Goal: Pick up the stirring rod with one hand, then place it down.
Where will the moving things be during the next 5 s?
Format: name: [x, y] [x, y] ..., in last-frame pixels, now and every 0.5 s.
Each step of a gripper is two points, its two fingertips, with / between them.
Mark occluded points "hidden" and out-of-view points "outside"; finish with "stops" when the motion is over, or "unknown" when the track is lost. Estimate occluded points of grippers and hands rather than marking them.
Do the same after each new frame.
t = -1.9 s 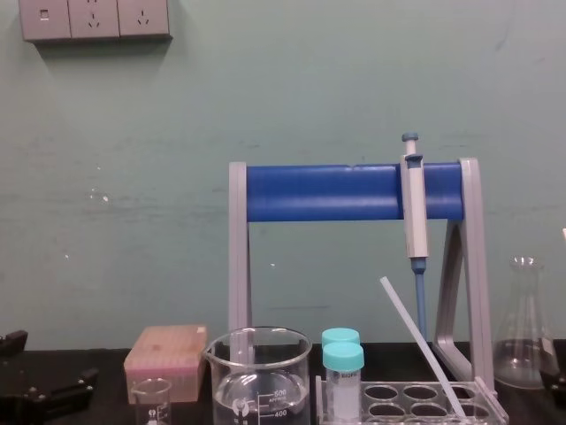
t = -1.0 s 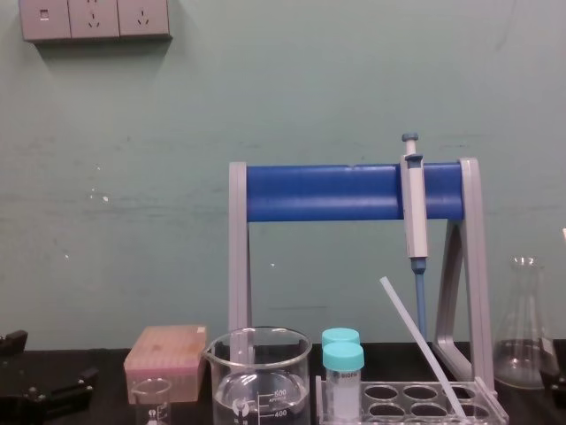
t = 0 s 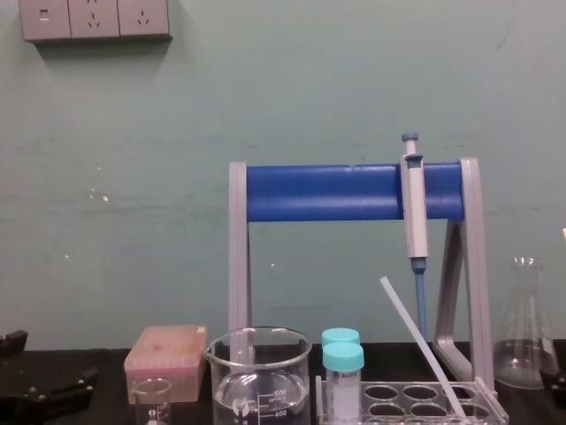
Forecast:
white stirring rod: [436, 370] [436, 370] [436, 370] [436, 370] [436, 370] [436, 370] [436, 370] [436, 370] [439, 369] [442, 346] [448, 236]
right black gripper: [544, 378]/[564, 347] [544, 363]/[564, 333] [540, 294]/[562, 265] [460, 286]/[496, 256] [395, 302]/[440, 276] [386, 332]/[429, 314] [386, 337]/[428, 321] [392, 334]/[421, 322] [404, 331]/[416, 325] [412, 306]/[419, 303] [431, 185]/[438, 183]

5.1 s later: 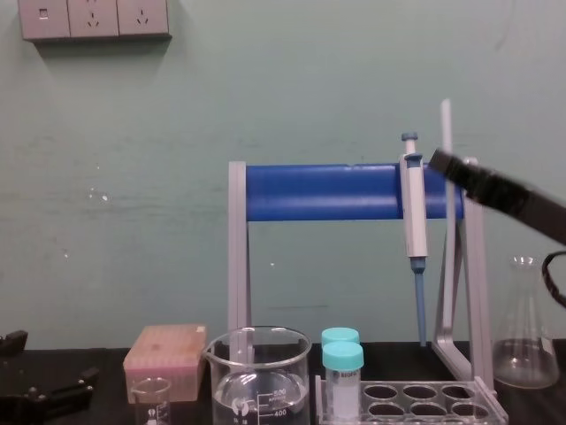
white stirring rod: [449, 213] [476, 226] [485, 256] [484, 254] [484, 253] [484, 252] [484, 252] [484, 252] [484, 252] [482, 253] [477, 257]
right black gripper: [434, 160]/[442, 159] [455, 181]/[463, 178] [463, 210]/[471, 206] [463, 207]/[471, 204] [463, 207]/[471, 203] [463, 206]/[471, 203] [463, 206]/[471, 203] [463, 206]/[471, 203] [463, 206]/[471, 203] [461, 207]/[469, 203] [455, 211]/[464, 207]

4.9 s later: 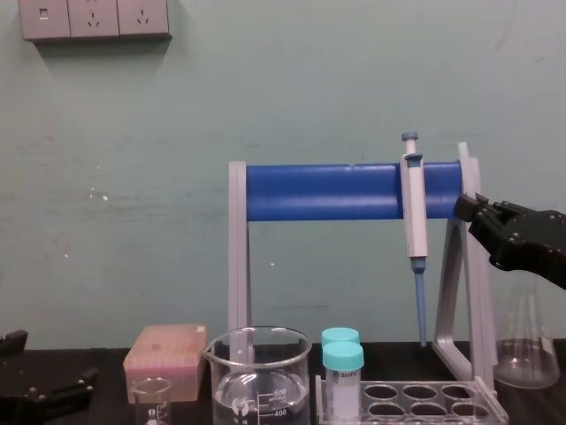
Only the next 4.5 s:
white stirring rod: [479, 253] [465, 272] [451, 292] [443, 319] [441, 347] [443, 360] [442, 364] [443, 369] stops
right black gripper: [458, 207]/[467, 204] [443, 224]/[452, 221] [429, 241]/[437, 238] [417, 269]/[425, 266] [412, 299]/[420, 297] [411, 314]/[421, 310] [405, 313]/[423, 306] [395, 291]/[428, 278] [424, 273]/[467, 256] [504, 317]/[548, 297]

